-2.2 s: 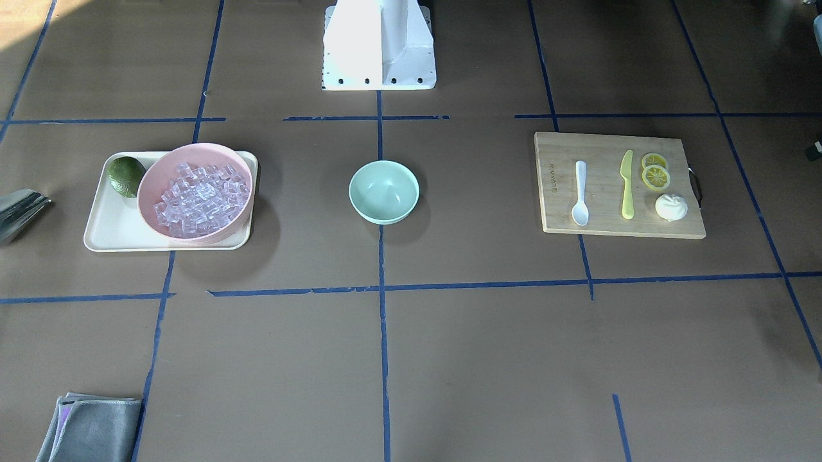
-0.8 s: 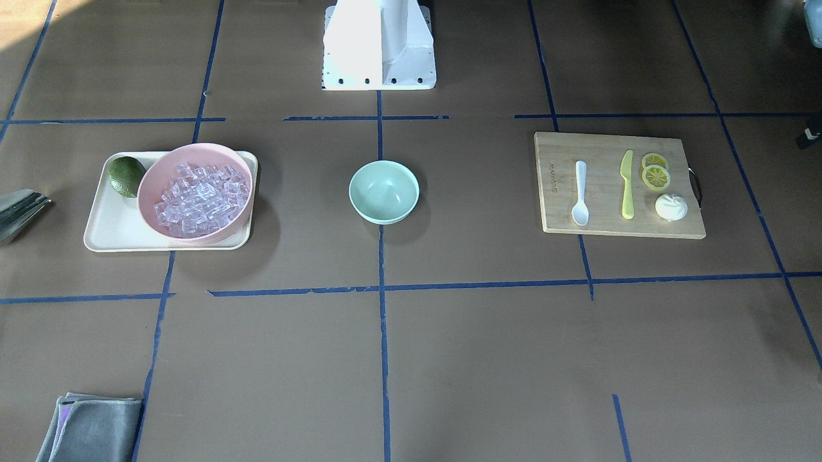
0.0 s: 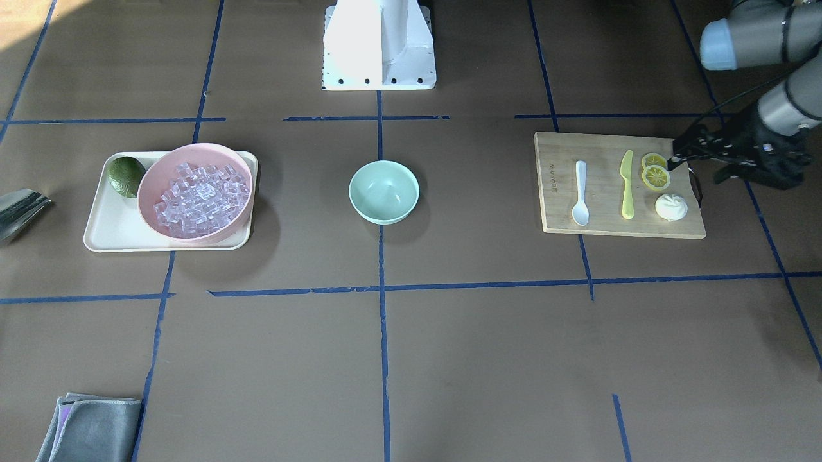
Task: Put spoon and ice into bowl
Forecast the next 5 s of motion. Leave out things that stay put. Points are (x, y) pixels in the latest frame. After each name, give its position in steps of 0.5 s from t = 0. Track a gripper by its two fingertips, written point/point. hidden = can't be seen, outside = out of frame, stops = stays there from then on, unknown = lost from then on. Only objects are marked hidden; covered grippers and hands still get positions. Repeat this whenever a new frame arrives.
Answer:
white plastic spoon: (581, 196) (581, 196) (581, 196) (581, 196) (581, 196) (580, 196) (555, 190) (496, 178) (437, 167) (393, 172) (385, 179)
robot's left gripper: (716, 178)/(672, 167) (641, 191)/(599, 180) (615, 194)/(573, 184) (607, 198)/(567, 188) (602, 200)/(568, 192) (591, 200)/(574, 195) (583, 196)/(576, 195) (549, 187)/(542, 185) (446, 168)/(439, 166) (397, 171)/(390, 169) (382, 179)/(376, 177)

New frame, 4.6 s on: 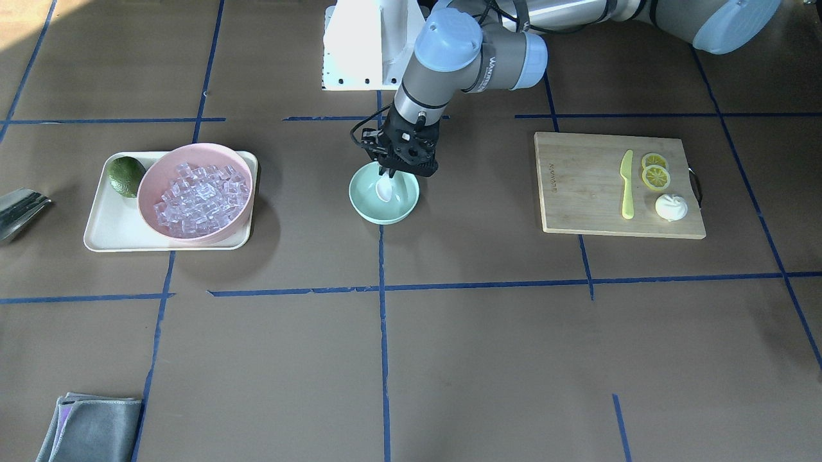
clear ice cube: (209, 190) (209, 190) (209, 190) (209, 190) (209, 190) (209, 190) (209, 190) (209, 189) (209, 188) (258, 184) (337, 178)
robot's left gripper: (391, 173)/(384, 172) (383, 179)/(376, 178) (409, 176)/(369, 167) (449, 160)/(409, 150) (471, 152)/(431, 142) (473, 151)/(432, 142) (473, 151)/(432, 142) (473, 150)/(432, 141) (473, 150)/(432, 141) (481, 147)/(439, 138) (532, 143)/(488, 135)
robot's right gripper: outside outside outside (106, 181)/(54, 189) (214, 187)/(166, 194) (232, 185)/(188, 192) (233, 184)/(191, 190) (224, 186)/(192, 191) (216, 188)/(202, 190) (247, 177)/(232, 180) (345, 171)/(332, 173)

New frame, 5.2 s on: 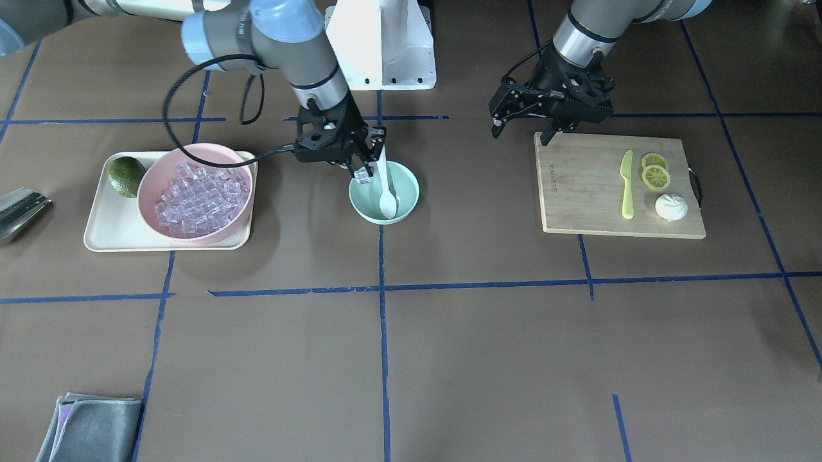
clear ice cube: (362, 176) (371, 193) (378, 206) stops
robot's left gripper: (540, 143)/(496, 136) (544, 143)/(499, 136) (544, 142)/(500, 135) (564, 137)/(520, 130) (646, 138)/(599, 128) (786, 158)/(735, 144) outside outside outside stops
robot's right gripper: (370, 174)/(357, 175) (386, 177)/(373, 178) (394, 175)/(367, 177) (344, 161)/(303, 164) (181, 158)/(134, 164) (2, 164)/outside outside outside outside outside outside

